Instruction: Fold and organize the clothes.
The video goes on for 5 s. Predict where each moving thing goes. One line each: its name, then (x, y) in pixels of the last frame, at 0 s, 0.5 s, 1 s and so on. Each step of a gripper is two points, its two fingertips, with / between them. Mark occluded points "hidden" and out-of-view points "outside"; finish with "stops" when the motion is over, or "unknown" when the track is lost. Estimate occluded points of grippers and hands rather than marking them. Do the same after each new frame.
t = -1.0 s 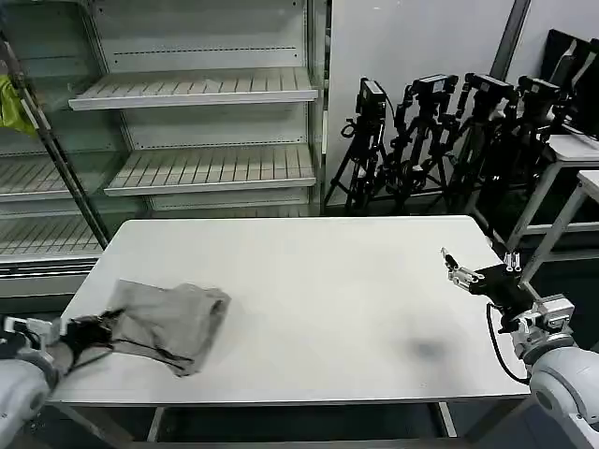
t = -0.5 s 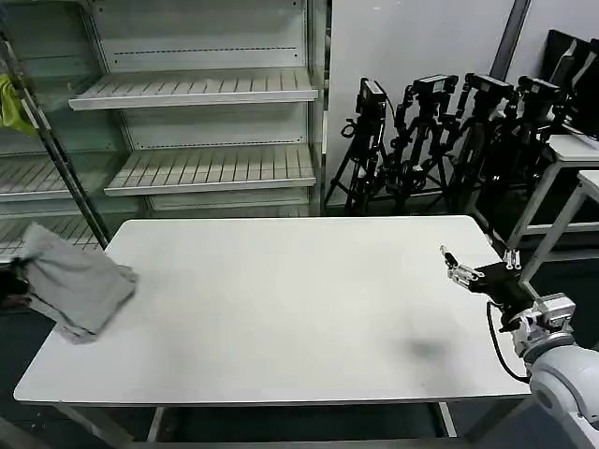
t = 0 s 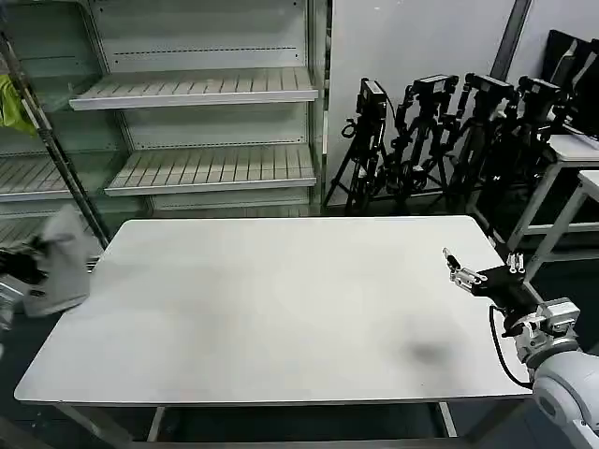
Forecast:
folded gray shirt: (58, 265) (133, 287) (187, 296) (234, 299) (252, 303) stops
robot's left gripper: (23, 228)/(25, 230) (143, 279)/(144, 280) (215, 296)/(217, 297) (255, 282)/(283, 299) (278, 259)/(308, 276) (209, 234)/(242, 250) (102, 251)/(144, 263) (59, 280)/(107, 289) (53, 293)/(103, 302) (55, 299)/(104, 308) (55, 303)/(104, 312)
robot's right gripper: (449, 246)/(487, 236) (453, 257)/(493, 247) (459, 267)/(499, 257) (458, 274)/(497, 264) (454, 274)/(492, 264) (392, 275)/(424, 264) (317, 316)/(347, 303) (283, 337)/(313, 322) (284, 344)/(315, 329) (295, 339)/(325, 332) (282, 338)/(311, 336)

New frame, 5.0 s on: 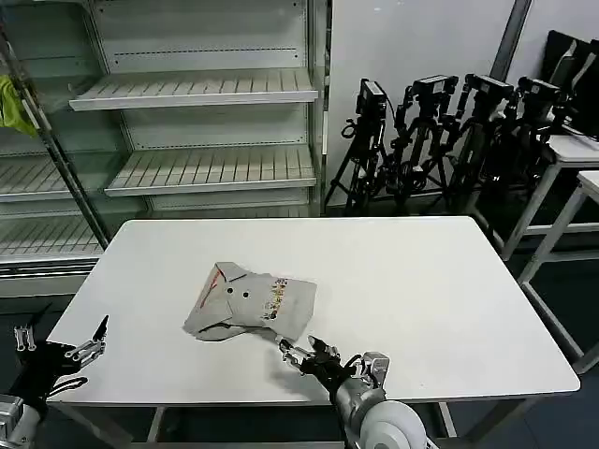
folded gray shirt: (252, 303) (252, 304) (258, 307) (282, 317) (310, 323) (320, 326) stops
robot's left gripper: (55, 303)/(104, 312) (58, 306)/(107, 314) (63, 309)/(111, 316) (75, 305)/(122, 312) (102, 297)/(146, 304) (114, 294)/(157, 303) (129, 282)/(172, 290) (149, 254)/(191, 265) (139, 211)/(183, 223) (134, 197)/(179, 209) (135, 194)/(180, 208)
robot's right gripper: (282, 338)/(311, 336) (291, 336)/(291, 336) (298, 334)/(298, 334) (334, 328)/(334, 328) (375, 320)/(375, 320) (370, 338)/(401, 333) (387, 331)/(420, 321) (451, 279)/(493, 268) (520, 233)/(580, 220) (556, 221)/outside (567, 220)/outside

